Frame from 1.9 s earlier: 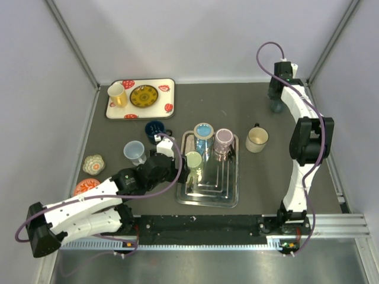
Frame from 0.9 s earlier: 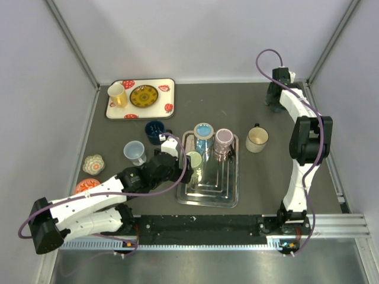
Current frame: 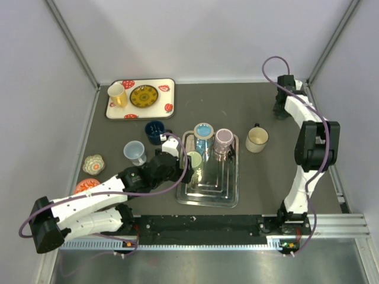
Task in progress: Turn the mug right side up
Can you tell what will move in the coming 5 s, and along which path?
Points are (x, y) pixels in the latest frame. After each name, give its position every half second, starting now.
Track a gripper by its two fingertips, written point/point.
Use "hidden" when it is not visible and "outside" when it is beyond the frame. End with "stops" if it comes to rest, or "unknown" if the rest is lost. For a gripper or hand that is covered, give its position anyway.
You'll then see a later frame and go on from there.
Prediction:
grey-teal mug: (282, 110) (285, 91) (249, 119) (237, 133) (234, 133) (233, 134) (236, 137) (235, 142) (223, 148) (215, 167) hidden
robot's left gripper: (174, 166)/(193, 171) (176, 158)/(194, 162) (210, 155)/(216, 161) (229, 154)/(230, 158) (237, 152)/(237, 153) (235, 149)/(235, 149) (236, 149)/(236, 149) (236, 154)/(236, 154) (220, 152)/(220, 153) (203, 176)/(205, 177) (207, 174)/(209, 175)
robot's right gripper: (281, 115)/(283, 115) (285, 102)/(287, 103) (250, 138)/(251, 138) (241, 154)/(241, 153) (237, 153)/(238, 152) (235, 153)/(235, 153) (235, 156)/(236, 156) (235, 162)/(236, 162) (235, 172)/(238, 168) (261, 158)/(269, 157) (263, 161)/(271, 161)

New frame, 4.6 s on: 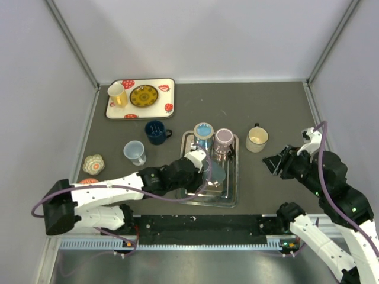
grey-teal mug: (213, 172) hidden hidden hidden hidden (217, 157) stops
dark blue mug: (156, 132) (156, 132) (156, 132) (156, 132) (156, 132) hidden hidden (158, 131) (166, 127) (175, 123) (189, 120)
robot's left gripper: (201, 180)/(203, 181) (211, 168)/(213, 169) (209, 167)/(211, 168) (208, 164)/(213, 166) (188, 149)/(211, 155) (156, 137)/(169, 125) (162, 136)/(170, 124) (164, 135)/(167, 129) (163, 136)/(165, 134) (160, 142)/(163, 140) (187, 134)/(189, 134)
robot's right gripper: (264, 158)/(272, 158) (262, 163)/(270, 163) (262, 162)/(270, 163) (262, 164)/(270, 164) (261, 162)/(270, 163) (253, 160)/(261, 160) (251, 160)/(258, 160) (248, 159)/(256, 159) (247, 160)/(255, 160) (246, 159)/(253, 159) (232, 158)/(236, 157)

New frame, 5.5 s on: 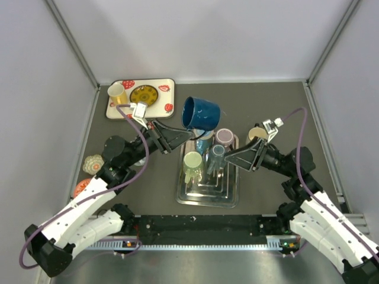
dark blue mug: (201, 115) (210, 124) (207, 120) (204, 118) (201, 122) (209, 134) (219, 149) (229, 166) (230, 174) (227, 176) (225, 178)
robot's left gripper: (194, 132)/(194, 132) (201, 140)/(201, 140) (202, 138)/(202, 139) (201, 137)/(201, 138) (200, 141)/(200, 142) (195, 147)/(197, 149) (181, 145)/(185, 147) (167, 148)/(175, 147) (159, 153)/(167, 151) (151, 156)/(163, 154) (145, 158)/(159, 154)
robot's right gripper: (224, 157)/(224, 154) (211, 145)/(210, 143) (205, 139)/(204, 137) (202, 136)/(202, 136) (202, 139)/(202, 139) (207, 147)/(208, 147) (226, 165)/(227, 164) (241, 183)/(242, 182) (236, 189)/(237, 188) (233, 190)/(234, 190) (225, 194)/(237, 188)

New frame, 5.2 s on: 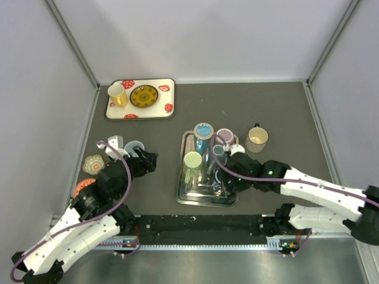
pale blue footed mug: (135, 153) hidden hidden hidden hidden (151, 142) (169, 127) (173, 128) (171, 127) (168, 126) (177, 144)
robot's left gripper: (141, 158)/(156, 153) (138, 162)/(154, 156) (138, 165)/(150, 160) (137, 162)/(144, 158) (139, 160)/(141, 159) (152, 149)/(154, 148) (164, 140)/(165, 140) (167, 142)/(167, 141) (167, 141)/(167, 141) (167, 141)/(167, 141) (161, 141)/(162, 140)
robot's right gripper: (223, 188)/(238, 182) (222, 167)/(237, 160) (221, 166)/(237, 159) (221, 167)/(237, 160) (221, 169)/(236, 161) (206, 171)/(218, 164) (185, 165)/(190, 161) (174, 148)/(176, 146) (172, 139)/(173, 139) (169, 138)/(169, 138) (178, 145)/(179, 145)

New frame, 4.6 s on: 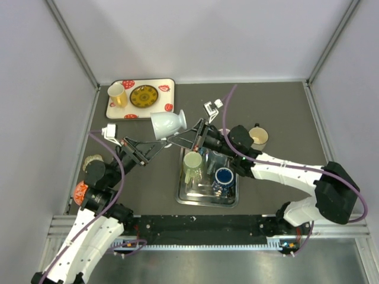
pale blue footed mug: (167, 125) (180, 149) (193, 173) (197, 185) (196, 186) stops
robot's left gripper: (166, 141)/(166, 141) (157, 138)/(159, 137) (149, 139)/(153, 137) (148, 145)/(153, 142) (149, 148)/(154, 145) (149, 151)/(155, 148) (149, 152)/(155, 149) (150, 152)/(158, 149) (159, 150)/(170, 148) stops
robot's right gripper: (168, 138)/(168, 138) (186, 151)/(187, 151) (206, 188)/(208, 187) (205, 194)/(206, 193) (205, 196)/(207, 195) (203, 199)/(206, 197) (197, 202)/(203, 197) (212, 163)/(225, 158) (260, 147)/(275, 152) (265, 143)/(280, 151) (263, 146)/(277, 153)

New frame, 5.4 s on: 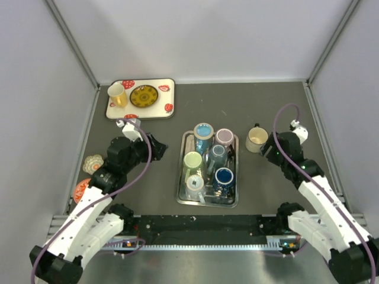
cream mug with black handle: (257, 139) (257, 139) (257, 139) (258, 138) (260, 136) (263, 134) (264, 133) hidden (267, 131) stops
robot's left gripper: (156, 146)/(167, 146) (161, 151)/(171, 149) (162, 153)/(172, 151) (163, 154)/(172, 152) (164, 155)/(172, 153) stops
robot's right gripper: (263, 148)/(277, 155) (259, 139)/(271, 146) (251, 142)/(261, 147) (247, 147)/(256, 151) (255, 144)/(264, 150) (267, 142)/(277, 149) (254, 136)/(265, 142) (257, 143)/(266, 148) (271, 141)/(280, 147) (259, 135)/(269, 140) (260, 141)/(270, 147)

